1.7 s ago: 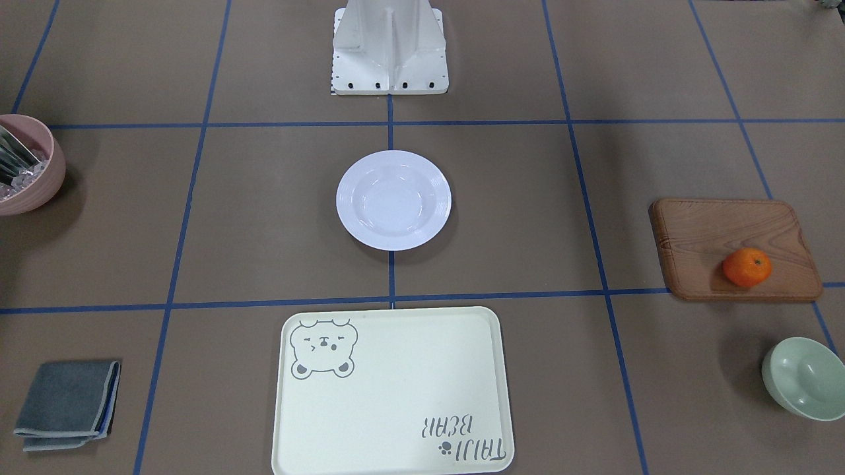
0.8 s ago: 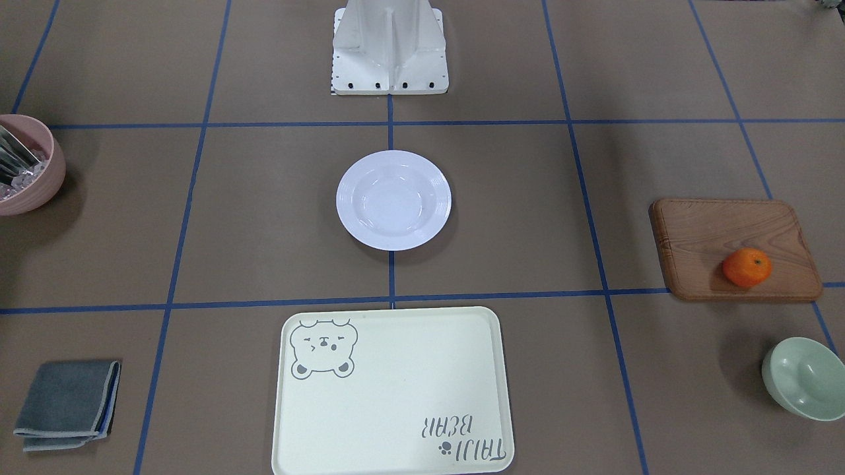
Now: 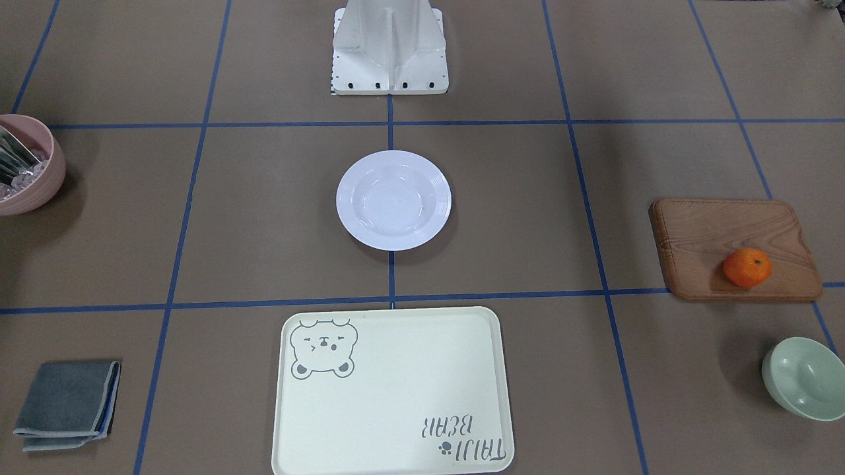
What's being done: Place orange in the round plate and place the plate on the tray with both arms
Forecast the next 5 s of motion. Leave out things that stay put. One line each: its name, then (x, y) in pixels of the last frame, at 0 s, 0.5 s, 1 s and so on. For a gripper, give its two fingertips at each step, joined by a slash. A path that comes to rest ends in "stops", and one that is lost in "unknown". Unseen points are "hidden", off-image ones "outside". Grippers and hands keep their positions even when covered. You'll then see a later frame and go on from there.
orange: (747, 267) (747, 267) (747, 267) (747, 267) (747, 267) (747, 267) (747, 267) (747, 267) (701, 254) (571, 210) (449, 172)
robot's left gripper: outside outside/(829, 194) (809, 216)/(760, 216) (801, 257)/(754, 257) (776, 264)/(730, 262) (773, 264)/(727, 263) (766, 267)/(721, 265) (758, 266)/(722, 264) (726, 256)/(686, 257) (578, 209)/(540, 216) (462, 161)/(424, 168)

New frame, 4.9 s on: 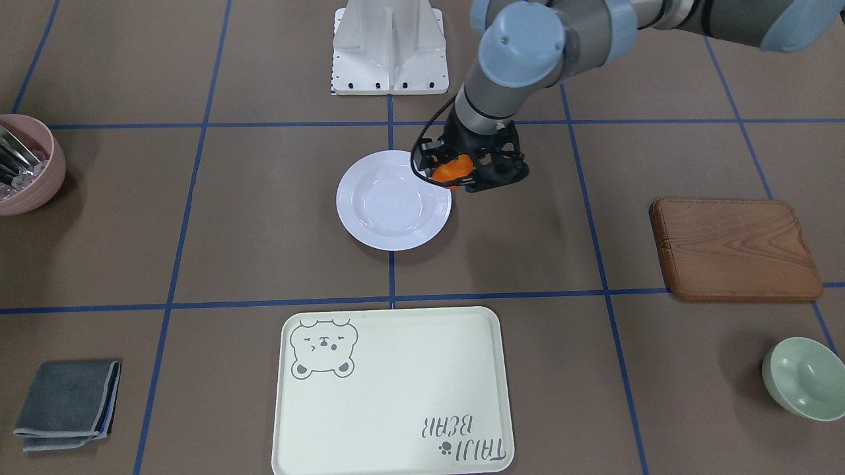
orange: (453, 170) (431, 178) (409, 186) (387, 195) (380, 194) (374, 192) stops
robot's left gripper: (474, 165)/(437, 173) (432, 172)/(397, 179) (422, 184)/(388, 191) (423, 179)/(381, 186) (470, 195)/(423, 202) (580, 225)/(527, 232) (736, 257)/(672, 262) outside/(776, 283) outside/(802, 279) outside/(811, 277) outside/(812, 280)
robot's right gripper: outside outside outside outside outside outside (144, 215)/(99, 223) (280, 221)/(241, 228) (335, 216)/(304, 224) (348, 214)/(321, 221) (351, 213)/(324, 220)

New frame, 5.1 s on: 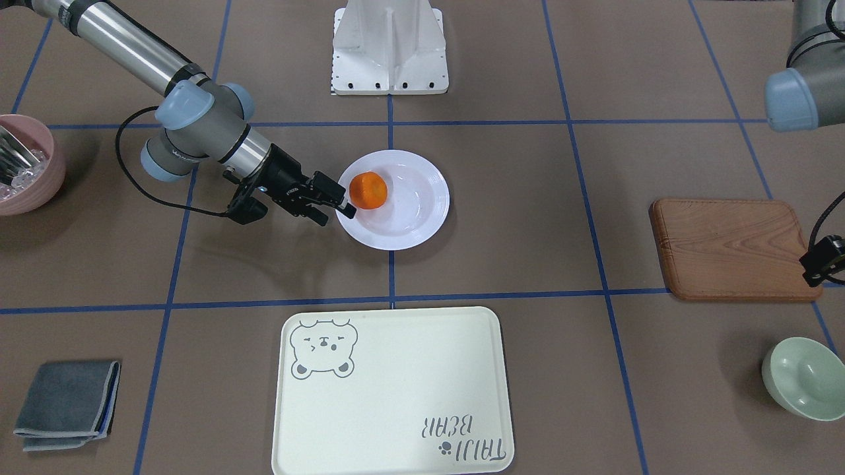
orange: (368, 190) (368, 190) (368, 190) (373, 191) (379, 191) (383, 191) (396, 201) (410, 211) (424, 220) (435, 215) (444, 213)
white round plate: (393, 199) (393, 199) (393, 199) (396, 199) (402, 199) (406, 199) (410, 199) (414, 199) stops
robot's right gripper: (351, 213)/(324, 219) (357, 208)/(330, 214) (368, 205)/(342, 210) (371, 206)/(345, 210) (369, 211)/(353, 214) (369, 212)/(357, 214) (370, 213)/(364, 214) (372, 212)/(368, 213) (373, 211)/(371, 211) stops

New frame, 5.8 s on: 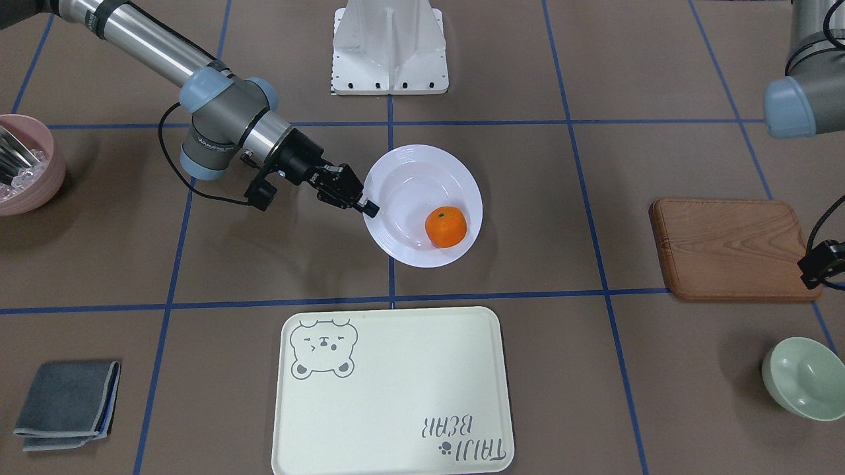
orange: (446, 227) (438, 277) (424, 331) (405, 388) (403, 408) (406, 401) (396, 374) (389, 354) stops
white round plate: (422, 206) (416, 253) (404, 304) (390, 357) (388, 376) (393, 375) (391, 371) stops
robot's left gripper: outside/(810, 282) outside/(813, 283) outside/(815, 286) outside/(815, 287) outside/(815, 287) outside/(814, 287) outside/(814, 287) outside/(815, 286) outside/(813, 284) outside/(808, 270) outside
robot's right gripper: (375, 212)/(374, 213) (362, 240)/(361, 240) (348, 307)/(348, 307) (326, 355)/(325, 355) (333, 360)/(333, 359) (336, 359)/(333, 355) (334, 352)/(308, 338) (249, 329)/(206, 316) (51, 295)/(0, 292) outside outside

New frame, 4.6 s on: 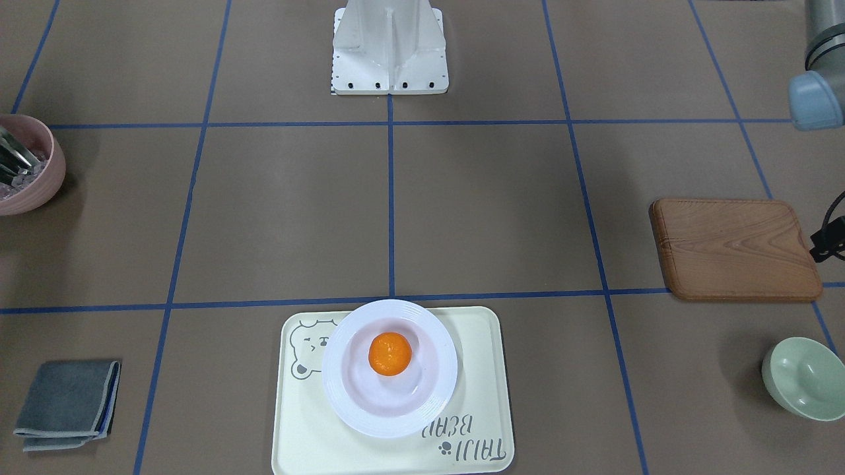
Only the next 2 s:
robot's left gripper: outside/(816, 258) outside outside stops

